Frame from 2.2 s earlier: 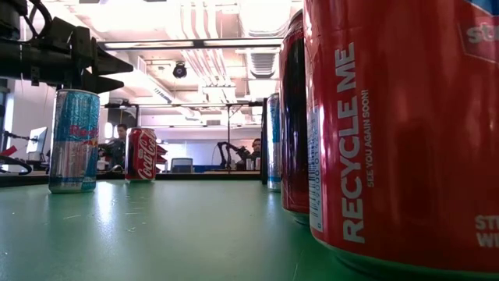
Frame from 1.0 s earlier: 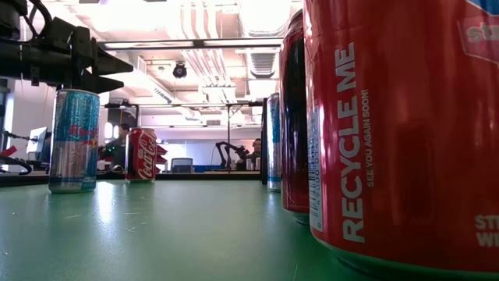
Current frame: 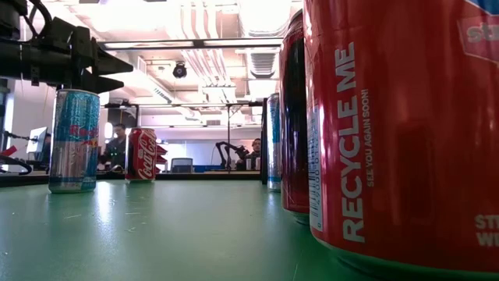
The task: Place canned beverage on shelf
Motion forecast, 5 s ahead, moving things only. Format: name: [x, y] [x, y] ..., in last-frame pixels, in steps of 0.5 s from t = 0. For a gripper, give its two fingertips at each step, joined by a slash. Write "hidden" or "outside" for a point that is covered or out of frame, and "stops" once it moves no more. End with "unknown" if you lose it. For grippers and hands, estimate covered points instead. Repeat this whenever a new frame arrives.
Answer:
robot's right gripper: [378, 165]/[422, 168] [383, 152]/[414, 153] [374, 111]/[404, 116] [369, 82]/[395, 86] [378, 85]/[403, 85] [394, 97]/[420, 95] [394, 99]/[420, 98] [396, 100]/[422, 100] [393, 102]/[418, 101] [392, 103]/[419, 101] [390, 104]/[425, 102]

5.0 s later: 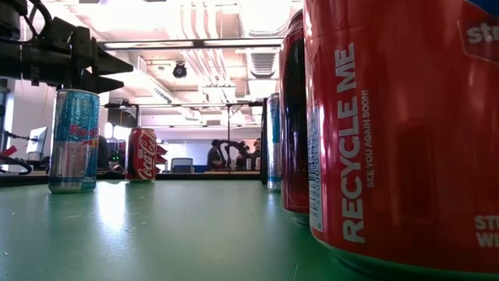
robot's right gripper: [390, 104]/[425, 102] [394, 116]/[433, 112] [397, 127]/[443, 127] [353, 105]/[399, 119] [292, 90]/[339, 106] [259, 98]/[303, 113] [249, 137]/[293, 145] [254, 145]/[286, 153] [286, 111]/[317, 116] [320, 53]/[348, 62] [338, 63]/[361, 67]

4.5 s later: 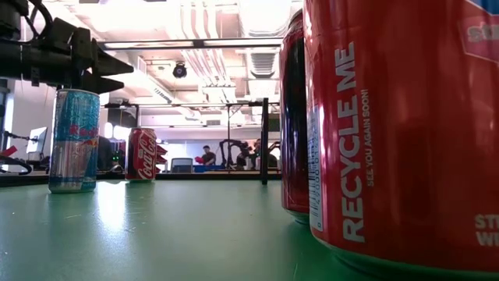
robot's right gripper: [320, 53]/[348, 62] [338, 63]/[361, 67] [337, 89]/[359, 90] [334, 101]/[354, 102] [331, 102]/[353, 104] [326, 99]/[357, 98] [334, 79]/[368, 83] [334, 90]/[368, 94] [328, 106]/[362, 109] stops

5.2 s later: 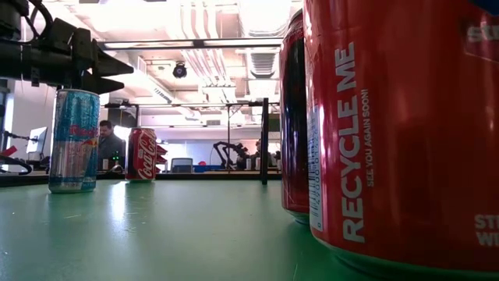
robot's right gripper: [329, 105]/[361, 106] [326, 107]/[357, 107] [328, 113]/[355, 113] [333, 115]/[350, 115] [339, 117]/[358, 116] [346, 119]/[365, 118] [350, 120]/[368, 119] [350, 120]/[369, 119] [351, 120]/[370, 119] [350, 122]/[372, 121] [345, 120]/[371, 118]

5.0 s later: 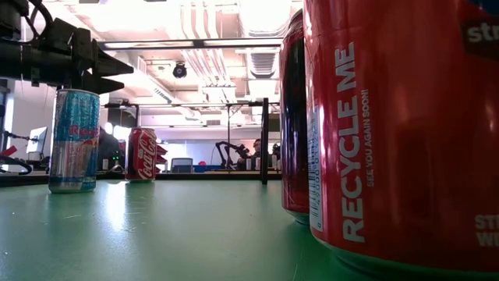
red soda can: [337, 116] [337, 116] [337, 116] [337, 116] [337, 116] [337, 116] [337, 116] [337, 116] [337, 116] [333, 115] [318, 115]
robot's right gripper: [345, 120]/[371, 118] [350, 122]/[377, 120] [348, 126]/[377, 125] [354, 103]/[391, 105] [394, 80]/[449, 93] [344, 30]/[408, 66] outside/[390, 60] [290, 34]/[384, 81] [266, 49]/[371, 100] [253, 106]/[355, 141] [231, 111]/[335, 151]

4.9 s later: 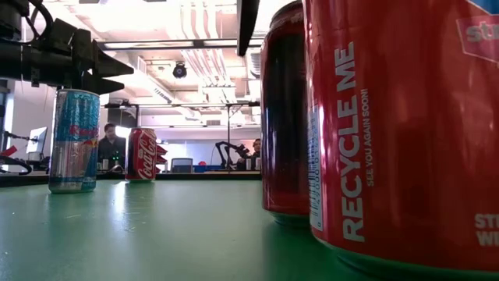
robot's right gripper: [229, 103]/[334, 146] [242, 129]/[327, 159] [299, 111]/[367, 127] [323, 113]/[374, 122] [351, 148]/[394, 158] [343, 153]/[377, 159] [333, 160]/[365, 166] [328, 158]/[371, 163] [317, 126]/[364, 132] [328, 125]/[374, 137] [328, 148]/[372, 158]

